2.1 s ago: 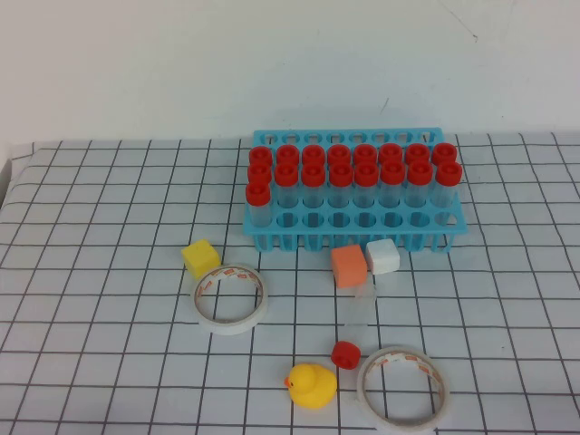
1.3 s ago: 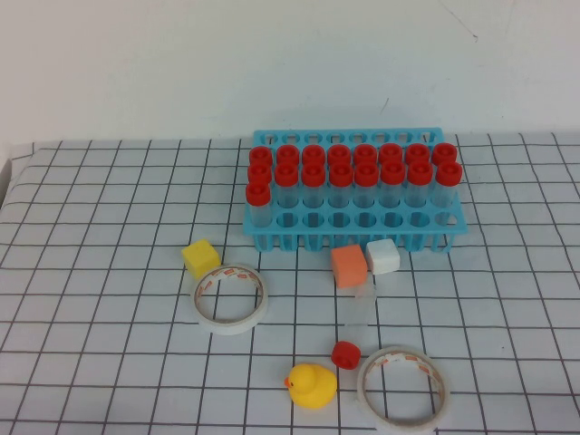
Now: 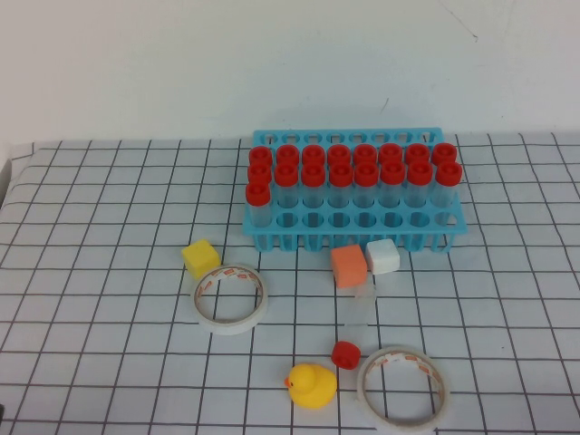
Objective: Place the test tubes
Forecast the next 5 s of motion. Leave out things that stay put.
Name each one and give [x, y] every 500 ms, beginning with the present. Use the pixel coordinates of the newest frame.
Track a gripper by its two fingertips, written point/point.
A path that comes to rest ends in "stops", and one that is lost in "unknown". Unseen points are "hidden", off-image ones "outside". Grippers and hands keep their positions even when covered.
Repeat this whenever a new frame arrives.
left gripper: outside [33, 359]/[45, 373] [103, 318]/[114, 333] [190, 268]/[200, 284] [263, 258]/[275, 276] [304, 283]/[292, 295] [337, 285]/[292, 299] [364, 303]/[305, 303] [373, 316]/[318, 314] [375, 327]/[326, 324] [375, 338]/[333, 332]

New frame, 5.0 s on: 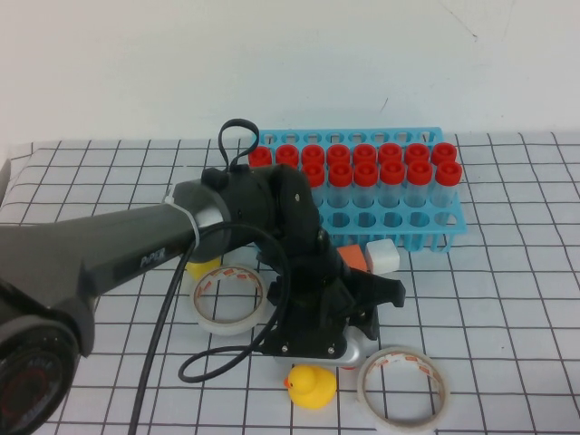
clear test tube with red cap: [358, 328] [370, 322] [382, 267] [356, 249] [304, 254] [261, 265] [253, 313] [252, 356] [264, 361] [277, 365] [280, 368]
white tape roll: [402, 390] [419, 395] stops
left gripper: [375, 338]/[333, 332] [387, 327]/[356, 326] [386, 267]/[379, 279] [352, 241]/[360, 262] [296, 237]/[313, 264] [254, 242]/[275, 270] [260, 296]/[269, 310] [256, 339]/[274, 351] [261, 341]/[281, 353] [265, 337]/[284, 348] [267, 355]/[285, 370]

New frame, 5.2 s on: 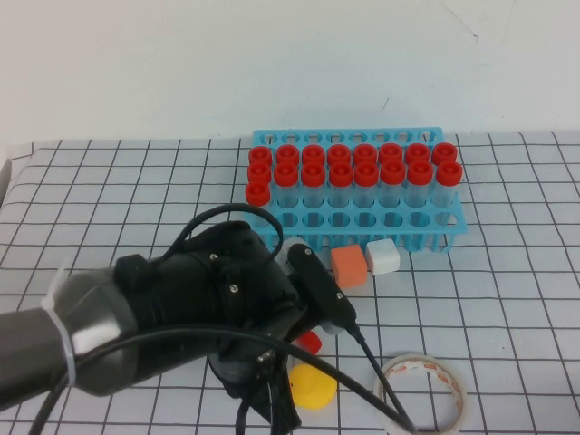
clear test tube with red cap: [281, 369] [282, 362] [284, 355] [270, 340] [214, 291] [229, 235] [302, 283] [314, 292] [312, 291] [312, 290] [318, 269]
left gripper: [267, 362]/[285, 379] [265, 359]/[282, 376] [262, 356]/[279, 372] [244, 349]/[264, 366] [187, 321]/[224, 340] [215, 271]/[259, 281] [290, 315]/[326, 327] [300, 324]/[335, 338] [299, 323]/[334, 337] [298, 321]/[333, 336] [274, 325]/[309, 345]
right gripper: outside outside outside outside outside outside [501, 272]/[518, 220] [337, 262]/[355, 203] [308, 272]/[321, 227] [291, 275]/[300, 243] [297, 249]/[306, 223]

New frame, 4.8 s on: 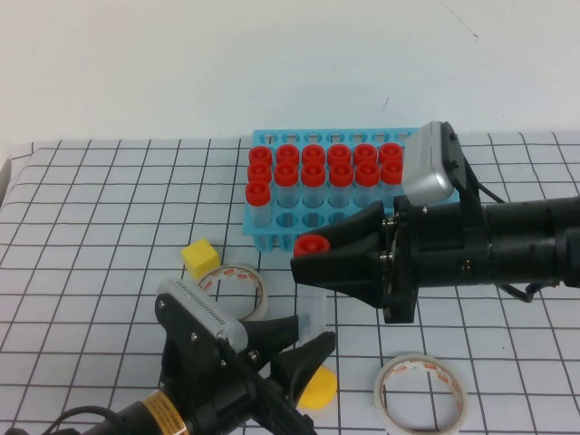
clear test tube with red cap: [312, 290] [326, 238] [341, 226] [346, 259] [349, 265] [347, 268] [332, 231] [346, 237] [344, 192] [293, 174] [290, 180]
left gripper: [298, 321]/[333, 336] [237, 332]/[273, 358] [156, 344]/[174, 362] [145, 373]/[160, 388] [105, 403]/[119, 416] [65, 420]/[80, 430] stops
right gripper: [292, 269]/[300, 244] [304, 218]/[315, 192] [318, 203]/[331, 174] [320, 240]/[332, 210] [323, 247]/[334, 216] [320, 250]/[332, 219] [310, 209]/[323, 179] [317, 219]/[330, 190] [318, 175]/[339, 158] [271, 159]/[299, 145] [268, 166]/[297, 154]

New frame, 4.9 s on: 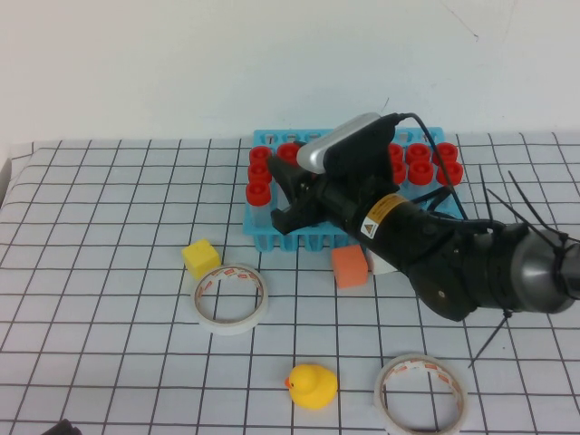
clear test tube with red cap: [290, 179] [288, 188] [287, 194] [287, 195] [287, 198] [286, 205] stops
right gripper: [268, 164]/[297, 152] [267, 172]/[295, 163] [267, 177]/[295, 169] [266, 179]/[295, 172] [268, 185]/[297, 177] [270, 185]/[296, 176] [317, 144]/[331, 129] [396, 152]/[405, 133] outside outside outside

